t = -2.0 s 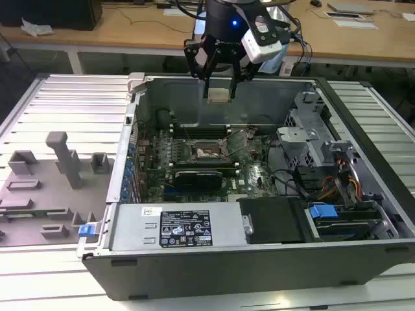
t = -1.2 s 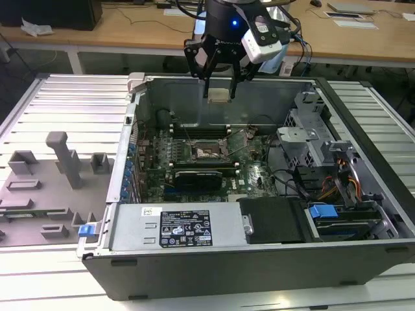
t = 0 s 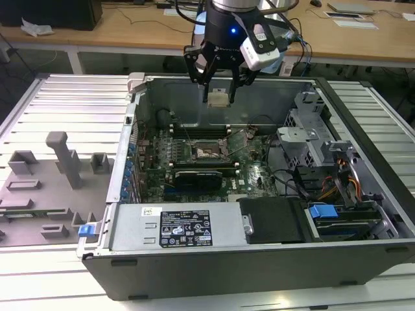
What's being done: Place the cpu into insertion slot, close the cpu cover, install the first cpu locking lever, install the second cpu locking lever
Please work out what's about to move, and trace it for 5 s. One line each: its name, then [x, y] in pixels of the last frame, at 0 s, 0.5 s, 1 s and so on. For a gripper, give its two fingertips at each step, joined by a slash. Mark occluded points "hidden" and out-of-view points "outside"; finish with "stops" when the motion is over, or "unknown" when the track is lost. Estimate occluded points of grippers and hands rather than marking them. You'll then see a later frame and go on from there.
square silver CPU: [219, 100] [218, 104] [217, 110] [216, 116] [216, 116] [217, 116] stops
gripper: [229, 102]/[207, 101] [228, 107]/[207, 106] [228, 112]/[206, 112] [227, 118]/[206, 117] [228, 119]/[207, 117] [228, 120]/[208, 116] [229, 121]/[209, 116] [229, 122]/[210, 115] [230, 123]/[211, 115] stops

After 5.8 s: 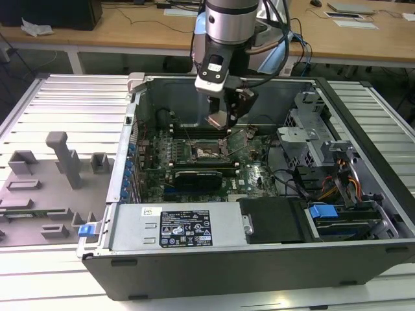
square silver CPU: [219, 120] [219, 120] [220, 121] [220, 122] [220, 122] [220, 123] [220, 124] [218, 126] [217, 131] [216, 134] [215, 137]
gripper: [230, 127]/[216, 116] [229, 128]/[217, 116] [229, 129]/[219, 116] [228, 130]/[221, 117] [228, 132]/[222, 118] [227, 132]/[223, 119] [226, 134]/[224, 120] [223, 136]/[222, 122] [222, 140]/[221, 126] [222, 144]/[220, 130] [221, 148]/[219, 134]

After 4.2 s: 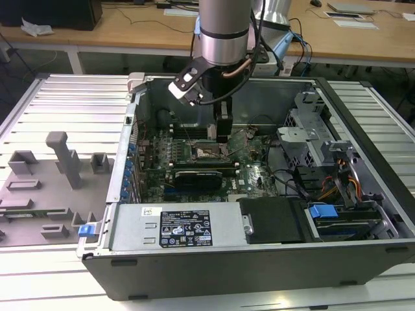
square silver CPU: [217, 132] [216, 135] [215, 138] [214, 141] [213, 143] [211, 143] [209, 143] [208, 144] stops
gripper: [222, 142]/[221, 128] [221, 146]/[220, 131] [220, 149]/[219, 135] [219, 151]/[217, 137] [218, 152]/[216, 138] [216, 151]/[214, 137] [214, 151]/[212, 137] [212, 153]/[210, 139] [211, 154]/[209, 141] stops

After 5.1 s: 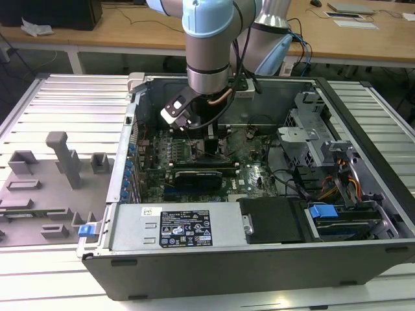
gripper: [210, 156]/[209, 143] [210, 157]/[209, 144] [210, 158]/[209, 144] [210, 158]/[209, 144] [210, 158]/[209, 144] [210, 158]/[209, 143] [209, 157]/[208, 142] [206, 157]/[204, 141] [199, 157]/[198, 141] stops

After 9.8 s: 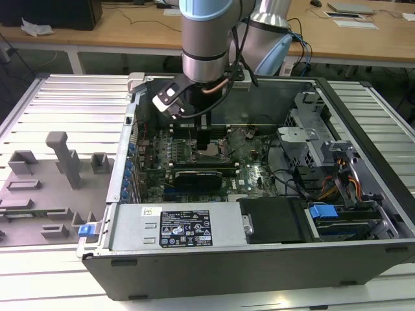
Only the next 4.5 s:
gripper: [203, 150]/[201, 134] [209, 150]/[207, 134] [209, 150]/[208, 134] [209, 146]/[208, 139] [209, 143]/[209, 142] [209, 143]/[209, 142] [210, 138]/[210, 138] [211, 129]/[211, 128] stops

